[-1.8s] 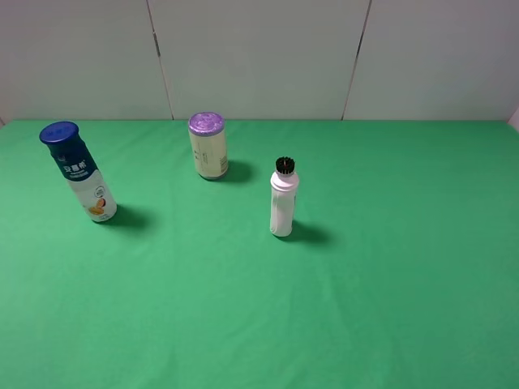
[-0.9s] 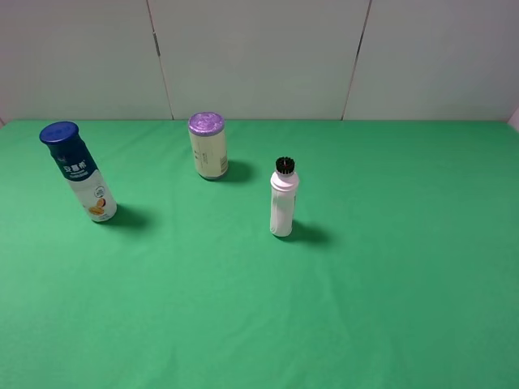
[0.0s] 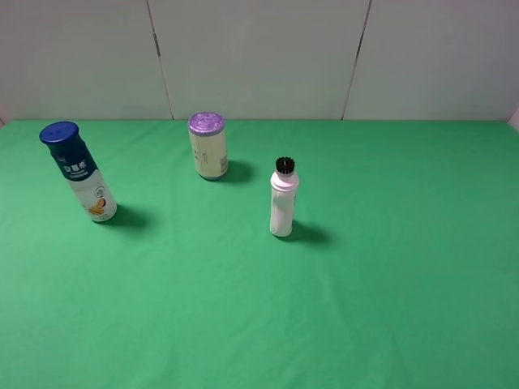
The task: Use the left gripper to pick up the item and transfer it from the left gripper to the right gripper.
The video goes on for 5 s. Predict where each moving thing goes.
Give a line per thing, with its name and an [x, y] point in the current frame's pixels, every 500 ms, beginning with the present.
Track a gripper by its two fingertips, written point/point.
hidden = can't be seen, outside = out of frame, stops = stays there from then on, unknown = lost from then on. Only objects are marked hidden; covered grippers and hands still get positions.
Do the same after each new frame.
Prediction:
blue and white yogurt bottle: [79, 173] [79, 173] [79, 173] [79, 173] [79, 173] [79, 173] [79, 173] [79, 173] [79, 173] [79, 174] [72, 162]
left gripper: outside outside outside outside [0, 135]/[64, 135] [12, 142]/[80, 143] [34, 159]/[103, 160] [46, 169]/[108, 169] [51, 170]/[101, 170] [55, 171]/[94, 171] [49, 158]/[86, 156]

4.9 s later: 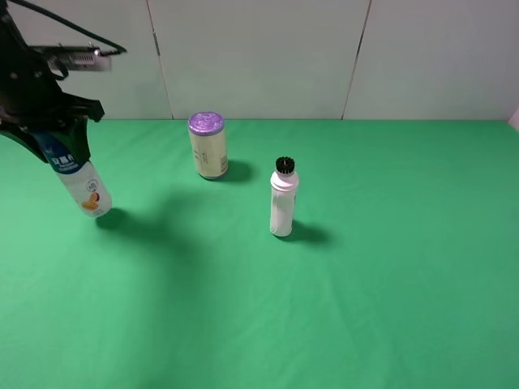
blue and white yogurt bottle: [71, 166] [81, 137] [92, 109] [152, 89] [211, 69] [252, 70] [287, 77] [314, 83] [313, 85] stops
left gripper: [47, 162]/[84, 162] [57, 136]/[94, 126] [66, 110]/[105, 90] [124, 93]/[159, 66] [181, 76]/[214, 41] [219, 78]/[253, 41] [250, 86]/[287, 48] [276, 93]/[315, 55] stops
right gripper: outside outside outside outside [497, 144]/[517, 65] [441, 141]/[470, 61] [367, 136]/[406, 56] [306, 132]/[353, 53] [298, 128]/[342, 57] [289, 124]/[331, 61] [281, 121]/[321, 64]

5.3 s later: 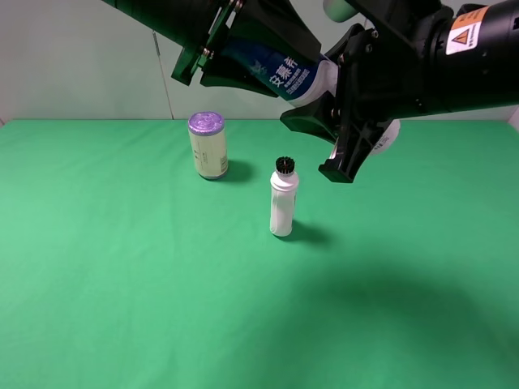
blue and white yogurt bottle: [311, 88] [313, 91] [312, 91] [312, 91] [312, 91] [313, 93] [313, 94] [316, 100] [326, 121] [424, 111] [421, 161]
left gripper: [277, 96]/[317, 58] [266, 92]/[326, 12] [251, 76]/[312, 0] [124, 50]/[189, 1] outside outside outside outside outside outside outside
right gripper: [281, 121]/[321, 64] [284, 130]/[323, 71] [283, 130]/[324, 71] [283, 130]/[324, 71] [283, 131]/[324, 73] [282, 132]/[325, 75] [283, 133]/[326, 78] [285, 138]/[329, 84] [294, 156]/[339, 105] [385, 137]/[432, 106] [391, 181]/[426, 156]

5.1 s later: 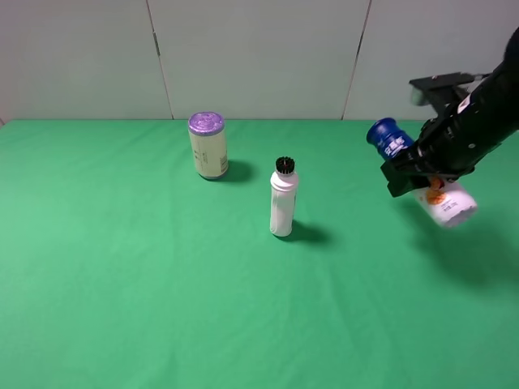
blue and white yogurt bottle: [421, 173] [406, 192] [403, 199] [402, 207] [398, 212] [389, 221] stops
right gripper: [392, 192]/[424, 169] [382, 211]/[412, 192] [380, 218]/[410, 199] [379, 226]/[411, 207] [376, 227]/[414, 208] [368, 229]/[419, 212] [378, 210]/[432, 194] [420, 176]/[494, 161] outside outside outside

